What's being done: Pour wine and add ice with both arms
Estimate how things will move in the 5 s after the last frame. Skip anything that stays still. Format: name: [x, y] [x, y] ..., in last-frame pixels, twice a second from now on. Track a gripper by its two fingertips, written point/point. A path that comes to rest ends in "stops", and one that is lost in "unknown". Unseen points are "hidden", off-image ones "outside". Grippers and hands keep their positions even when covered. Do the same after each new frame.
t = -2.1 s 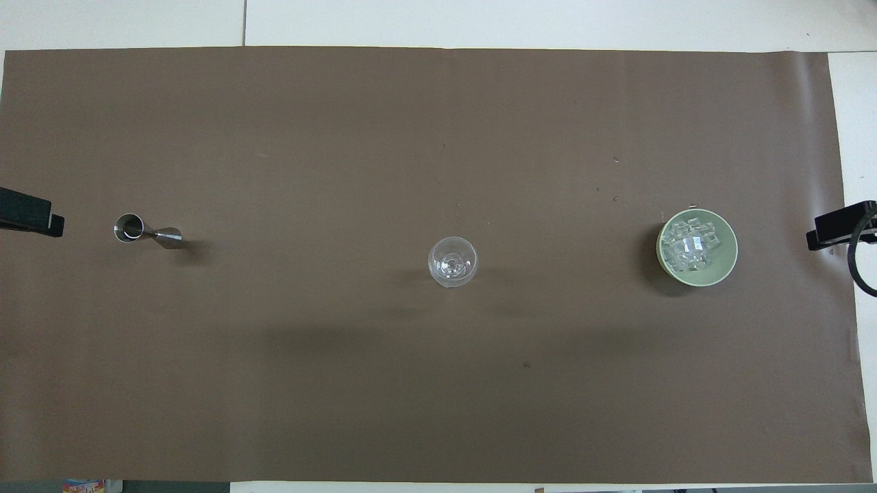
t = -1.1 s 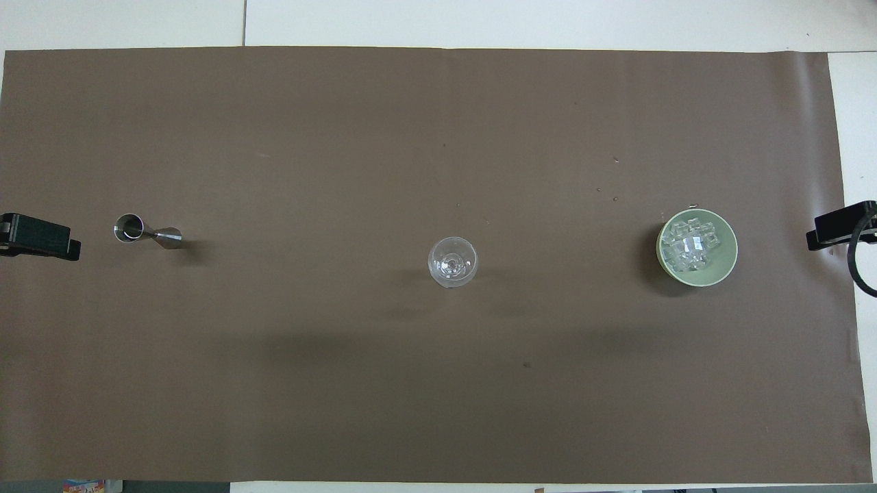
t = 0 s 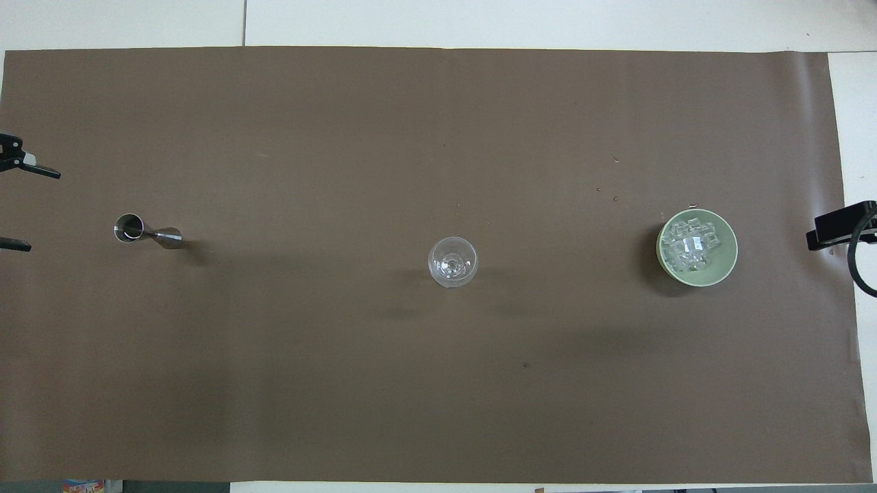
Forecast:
steel jigger: [145, 231] [145, 231] [145, 231] [145, 231] [145, 231] [145, 231] [145, 231] [145, 231] [145, 231] [139, 228] [151, 210]
robot's left gripper: [52, 177]/[25, 243] [54, 183]/[41, 243] [82, 196]/[80, 249] [111, 208]/[117, 258] [116, 210]/[130, 259] [136, 219]/[149, 265] [147, 218]/[158, 263] [149, 214]/[160, 260] [157, 223]/[163, 248] [155, 228]/[158, 239] [151, 205]/[154, 217]

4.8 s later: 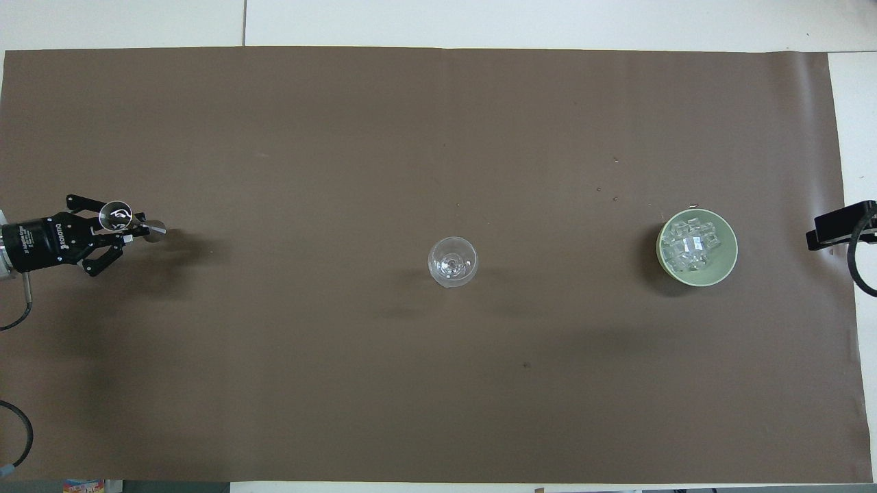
steel jigger: [130, 220] [185, 196] [286, 199] [375, 215] [409, 236] [424, 250] [425, 255] [420, 257] [416, 254] stops
robot's left gripper: [143, 217]/[146, 228] [203, 194]/[205, 207] [299, 195]/[299, 210] [370, 213]/[371, 228] [399, 231]/[400, 245] [404, 239]/[404, 253] [410, 246]/[408, 259] [402, 243]/[400, 257] [400, 238]/[397, 251] [404, 241]/[400, 255] [411, 244]/[406, 256]

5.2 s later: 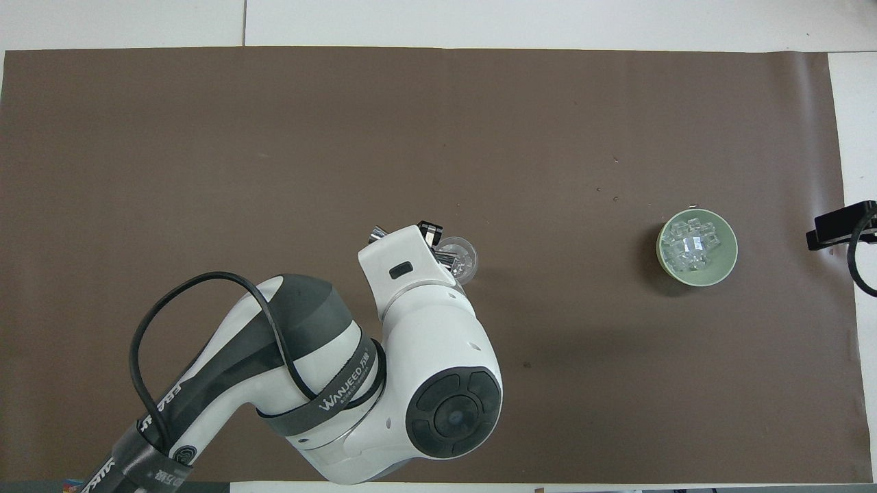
steel jigger: [414, 248] [420, 249] [382, 229] [303, 207] [200, 209] [150, 218] [123, 204] [124, 194] [129, 210] stops
robot's left gripper: [409, 242]/[404, 255] [411, 240]/[407, 254] [373, 220]/[374, 235] [296, 199]/[296, 214] [194, 198]/[196, 212] [153, 212]/[157, 224] [126, 193]/[133, 203] [132, 188]/[140, 197] [135, 206]/[143, 214] [109, 199]/[138, 230] [85, 226]/[111, 272]
robot's right gripper: outside/[815, 240] outside/[814, 240] outside/[805, 240] [824, 234]/[757, 236] [751, 225]/[695, 234] [726, 232]/[676, 243] [714, 234]/[670, 245] [708, 240]/[670, 249] stops

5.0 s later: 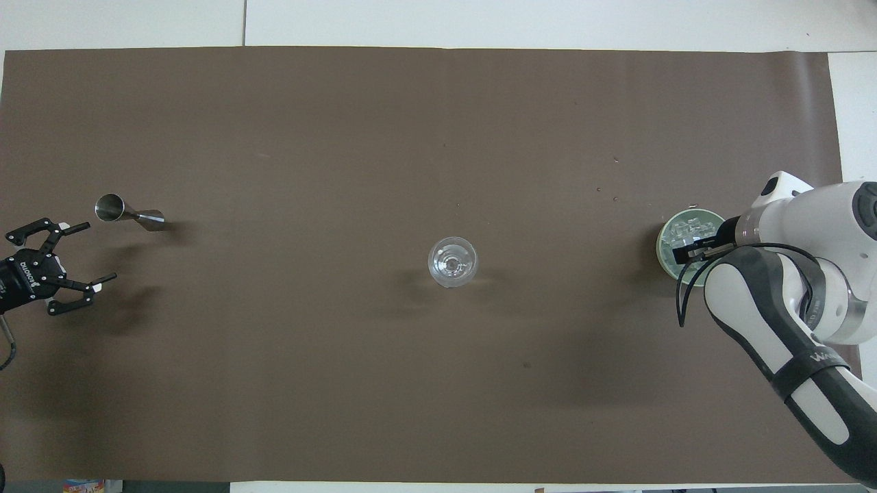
clear ice cube: hidden hidden hidden [696, 234] [699, 220] [677, 198] [643, 186] hidden [443, 260] hidden hidden
robot's left gripper: [85, 226]/[110, 273] [24, 209]/[17, 265] [74, 169]/[31, 217] [77, 151]/[9, 182] [62, 185]/outside [50, 242]/outside [43, 234]/outside [51, 221]/outside [31, 234]/outside [43, 234]/outside [53, 220]/outside
robot's right gripper: [705, 245]/[674, 253] [696, 247]/[681, 251] [694, 247]/[683, 250] [699, 243]/[686, 247] [703, 235]/[691, 238] [694, 208]/[680, 213] [605, 205]/[589, 209] [518, 216]/[500, 219] [467, 236]/[449, 239] [466, 253]/[449, 257] [475, 266]/[459, 270]

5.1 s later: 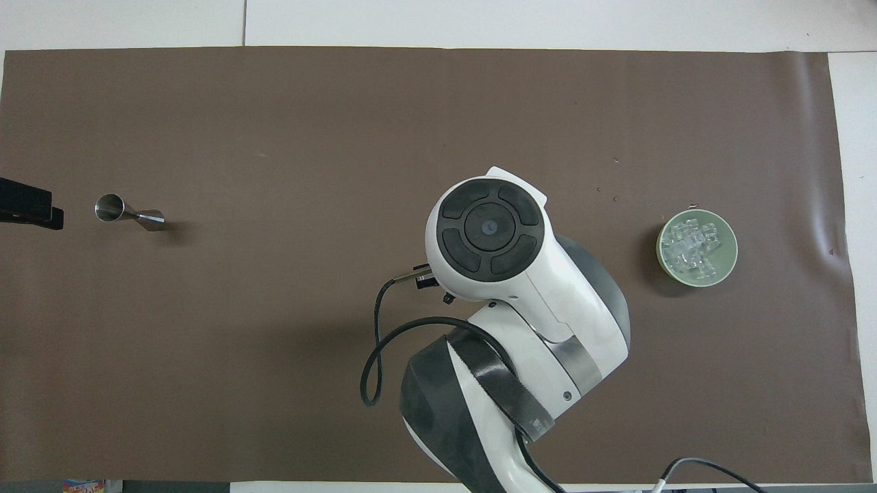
robot's right gripper: [475, 267]/[459, 271] [472, 269]/[456, 273] [472, 271]/[455, 275] [479, 270]/[445, 279] [496, 255]/[455, 264] [621, 218]/[551, 227] [762, 208]/[687, 215] [851, 207]/[776, 210] [861, 211]/[784, 214] [853, 212]/[776, 219] [853, 214]/[775, 220]

